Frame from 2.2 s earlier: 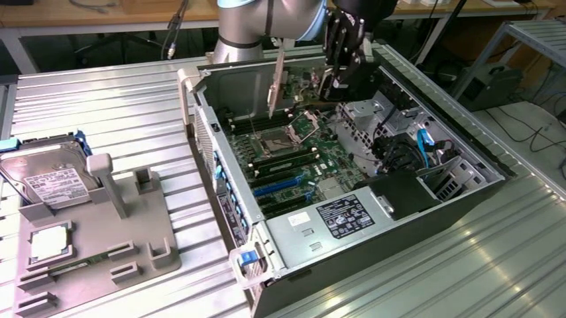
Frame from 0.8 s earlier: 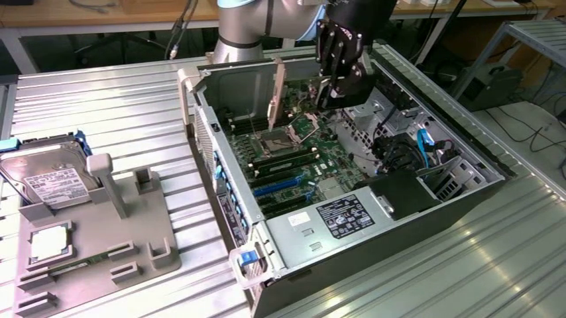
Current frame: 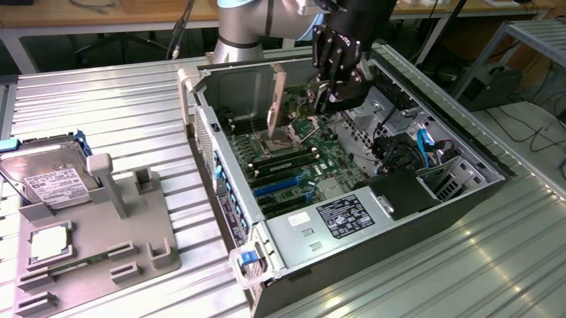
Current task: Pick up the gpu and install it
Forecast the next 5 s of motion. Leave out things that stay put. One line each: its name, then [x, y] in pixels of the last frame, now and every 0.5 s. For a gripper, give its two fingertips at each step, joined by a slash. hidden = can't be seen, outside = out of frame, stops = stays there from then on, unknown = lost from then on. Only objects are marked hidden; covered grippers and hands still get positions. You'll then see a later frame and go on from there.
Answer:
graphics card with metal bracket: [316, 100] [314, 103] [311, 105] [308, 107] [306, 110] [303, 113] [301, 116] [298, 120] [296, 123] [294, 126] [292, 129]
gripper: [321, 100]/[327, 109] [319, 101]/[325, 110] [315, 104]/[321, 113] [314, 107]/[319, 116] [312, 109]/[317, 117] [308, 113]/[314, 122] [307, 115]/[312, 123] [304, 118]/[309, 127] [302, 123]/[307, 131] [299, 126]/[304, 135] [298, 128]/[303, 137]

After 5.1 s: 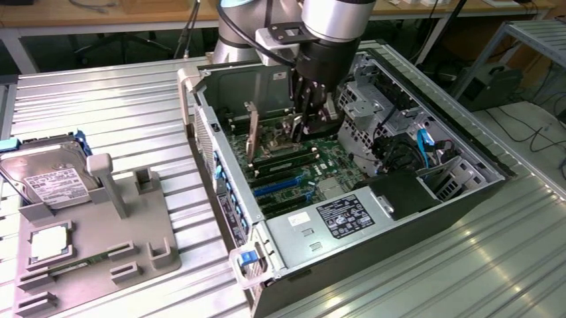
graphics card with metal bracket: [292, 130] [291, 132] [290, 135] [288, 138] [286, 142] [285, 144] [285, 146] [284, 148] [283, 150] [282, 153] [281, 155]
gripper: [298, 129]/[303, 138] [297, 132]/[301, 141] [295, 134]/[300, 143] [294, 137]/[299, 146] [292, 140]/[296, 149] [290, 143]/[294, 151] [289, 145]/[293, 154] [289, 147]/[293, 156] [288, 149]/[292, 158] [288, 152]/[292, 161] [287, 154]/[291, 163]

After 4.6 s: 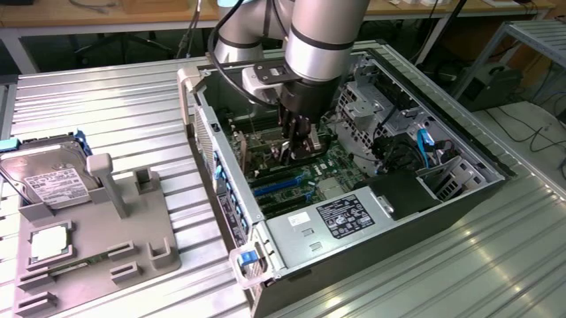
graphics card with metal bracket: [282, 153] [281, 156] [280, 158] [280, 160] [280, 162] [279, 164] [279, 165] stops
gripper: [287, 152]/[291, 161] [287, 155]/[291, 164] [286, 157]/[291, 166] [287, 160]/[291, 169] [286, 161]/[290, 170] [285, 163]/[289, 172] [284, 165]/[288, 174] [284, 165]/[288, 174] stops

